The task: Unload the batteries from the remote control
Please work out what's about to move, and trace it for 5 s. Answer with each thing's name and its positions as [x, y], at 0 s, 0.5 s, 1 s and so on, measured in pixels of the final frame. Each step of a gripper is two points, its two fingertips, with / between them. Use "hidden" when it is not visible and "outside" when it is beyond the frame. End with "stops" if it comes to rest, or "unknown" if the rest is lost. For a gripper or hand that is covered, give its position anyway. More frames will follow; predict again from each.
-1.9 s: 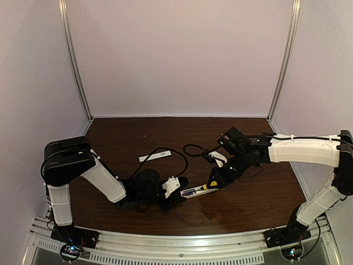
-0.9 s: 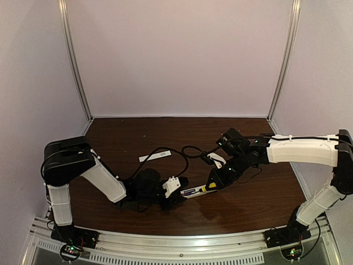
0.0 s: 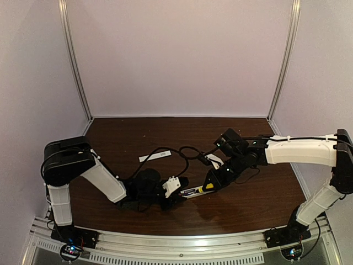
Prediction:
yellow-handled screwdriver: [203, 189] [202, 189] [203, 189] [206, 184] [212, 173] [220, 152] [218, 151] [213, 167] [211, 180] stops
small purple battery: [185, 194] hidden hidden hidden hidden [170, 196] [170, 196] hidden hidden hidden hidden
left gripper: [186, 199]/[184, 189] [186, 199]/[184, 189] [186, 199]/[183, 189] [185, 200]/[181, 188] [184, 193]/[179, 183] [177, 171]/[170, 169] [172, 174]/[162, 173] [176, 189]/[168, 186] [181, 200]/[175, 195] [183, 200]/[177, 191] [183, 198]/[179, 189]
right gripper: [205, 190]/[203, 185] [204, 191]/[202, 186] [205, 191]/[203, 186] [208, 186]/[207, 181] [213, 176]/[213, 171] [220, 156]/[222, 151] [218, 155]/[220, 150] [215, 170]/[216, 165] [214, 184]/[214, 178] stops

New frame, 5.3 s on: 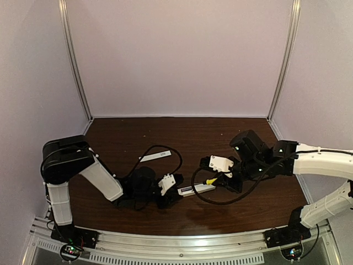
yellow-handled screwdriver: [210, 182] [206, 190] [202, 188] [201, 189] [200, 190] hidden hidden hidden hidden hidden hidden
right gripper: [215, 184]/[212, 178] [210, 192]/[208, 187] [206, 191]/[204, 185] [205, 191]/[203, 186] [204, 192]/[202, 187] [202, 194]/[201, 188] [199, 197]/[200, 191] [196, 200]/[198, 194] [194, 202]/[196, 197] stops

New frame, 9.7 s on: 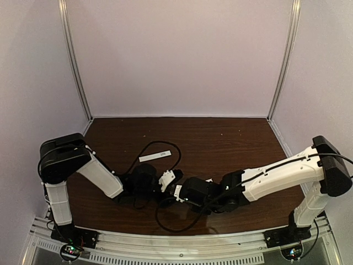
white remote control: [194, 186] hidden hidden hidden hidden [194, 184] [191, 175] [181, 156] [178, 156] [177, 159] [175, 161]
left gripper: [182, 195]/[179, 186] [184, 196]/[180, 187] [184, 196]/[180, 187] [184, 196]/[180, 187] [184, 196]/[180, 187] [185, 192]/[180, 184] [181, 184]/[176, 176] [171, 166]/[166, 159] [168, 165]/[164, 158] [167, 167]/[163, 160] [166, 169]/[161, 163]
right gripper: [191, 200]/[194, 195] [196, 200]/[199, 195] [197, 199]/[200, 194] [196, 199]/[199, 194] [194, 198]/[197, 193] [199, 189]/[202, 184] [209, 173]/[211, 168] [213, 169]/[216, 165] stops

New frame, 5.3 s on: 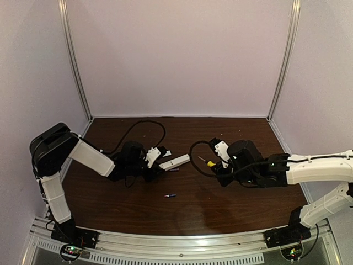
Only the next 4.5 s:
yellow-handled screwdriver: [211, 164] [210, 165] [209, 167] [208, 168] [207, 171] [204, 173] [200, 176] stops
left gripper: [165, 171]/[160, 164] [166, 174]/[157, 166] [163, 171]/[153, 167] [153, 163]/[145, 162] [143, 157]/[136, 157] [140, 158]/[134, 158] [140, 158]/[133, 158] [140, 158]/[133, 158] [135, 156]/[129, 156] [129, 154]/[124, 153]
right gripper: [212, 168]/[216, 163] [211, 169]/[214, 164] [209, 170]/[213, 166] [208, 172]/[212, 168] [207, 174]/[211, 171] [203, 177]/[208, 173] [199, 179]/[204, 175] [199, 182]/[205, 178] [206, 174]/[209, 167] [215, 164]/[212, 154]

